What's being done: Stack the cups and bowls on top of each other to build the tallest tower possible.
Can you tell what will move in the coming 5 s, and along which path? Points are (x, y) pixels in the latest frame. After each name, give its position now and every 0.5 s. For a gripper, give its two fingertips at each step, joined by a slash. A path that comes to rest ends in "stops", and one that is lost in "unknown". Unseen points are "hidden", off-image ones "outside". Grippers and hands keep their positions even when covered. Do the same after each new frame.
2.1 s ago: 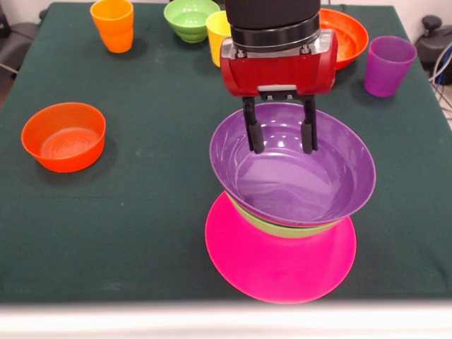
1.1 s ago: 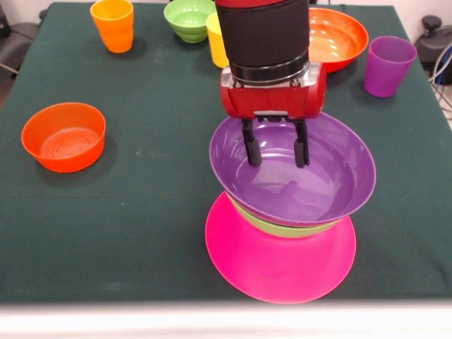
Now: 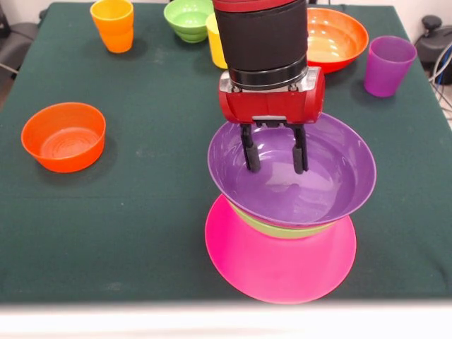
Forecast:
red two-finger gripper: (254, 172)/(299, 173) (253, 170)/(299, 172) (252, 162)/(299, 164) (246, 151)/(295, 153) (237, 143)/(287, 147) (226, 137)/(276, 141) (198, 124)/(247, 130) (149, 106)/(194, 114) (126, 97)/(167, 105) (118, 99)/(156, 107) (103, 111)/(139, 120)

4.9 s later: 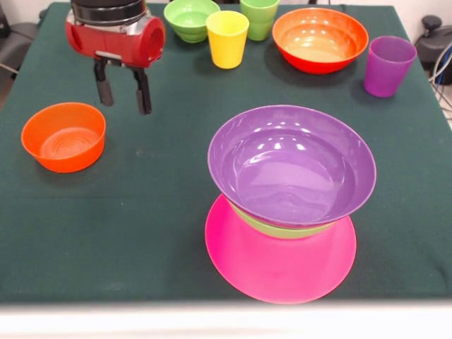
red two-finger gripper: (108, 105)/(145, 114) (91, 125)/(126, 135) (94, 140)/(127, 151) (110, 148)/(140, 158) (118, 154)/(148, 162) (109, 152)/(141, 160) (90, 144)/(123, 153) (80, 139)/(114, 150) (83, 141)/(116, 151) (89, 143)/(120, 155) (93, 148)/(121, 159)

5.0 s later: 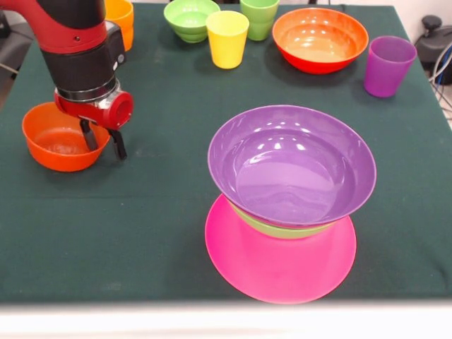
small orange bowl: (66, 136) (49, 141) (59, 143) (84, 124) (124, 95) (173, 64) (229, 43) (279, 60) (294, 93) (272, 117) (248, 124)
red two-finger gripper: (93, 149)/(121, 159) (81, 151)/(91, 160) (91, 149)/(102, 157) (117, 132)/(129, 139) (160, 101)/(175, 109) (216, 70)/(232, 80) (278, 47)/(296, 59) (330, 66)/(351, 77) (341, 100)/(363, 112) (314, 128)/(336, 139) (285, 139)/(305, 149)

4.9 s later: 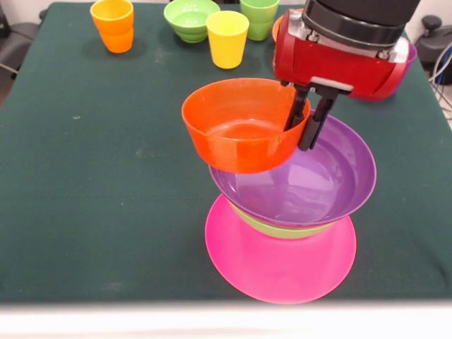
small orange bowl: (246, 125) (255, 121) (268, 114) (273, 112) (275, 116) (292, 115) (310, 126) (306, 141) (297, 149) (293, 151) (300, 165)
red two-finger gripper: (283, 140)/(304, 149) (290, 137)/(311, 146) (302, 130)/(323, 139) (307, 128)/(329, 138) (311, 132)/(332, 143) (327, 131)/(348, 143) (344, 142)/(364, 154) (339, 156)/(359, 168) (329, 164)/(348, 176) (325, 167)/(344, 178) (317, 168)/(361, 183)

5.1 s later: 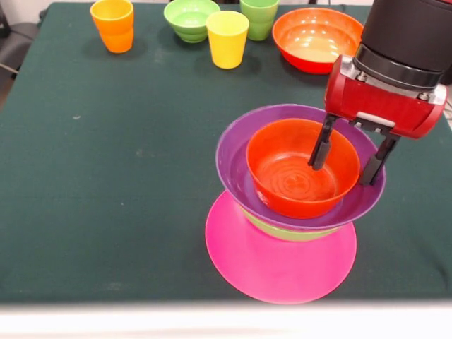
red two-finger gripper: (315, 168)/(365, 184) (316, 169)/(366, 185) (315, 166)/(366, 183) (319, 163)/(370, 179) (333, 148)/(387, 164) (335, 120)/(393, 138) (301, 83)/(354, 100) (259, 68)/(304, 85) (220, 72)/(258, 89) (191, 64)/(223, 81) (172, 52)/(199, 67)

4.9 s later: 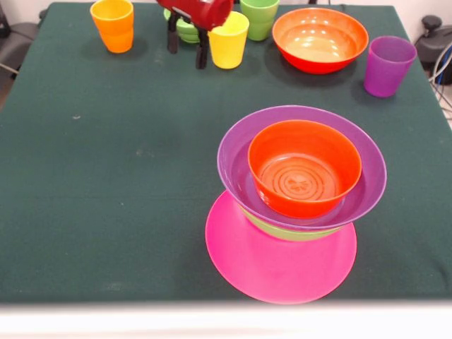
orange cup: (114, 25) (114, 25) (114, 25) (114, 25) (114, 25) (114, 25) (114, 25) (114, 25) (114, 25) (116, 25) (125, 24)
red two-finger gripper: (172, 53)/(201, 69) (168, 47)/(195, 61) (164, 41)/(190, 54) (158, 36)/(184, 49) (148, 26)/(174, 39) (138, 15)/(164, 28) (131, 7)/(156, 20) (124, 2)/(148, 14) (116, 0)/(139, 10) (119, 3)/(142, 16) (134, 15)/(158, 31)

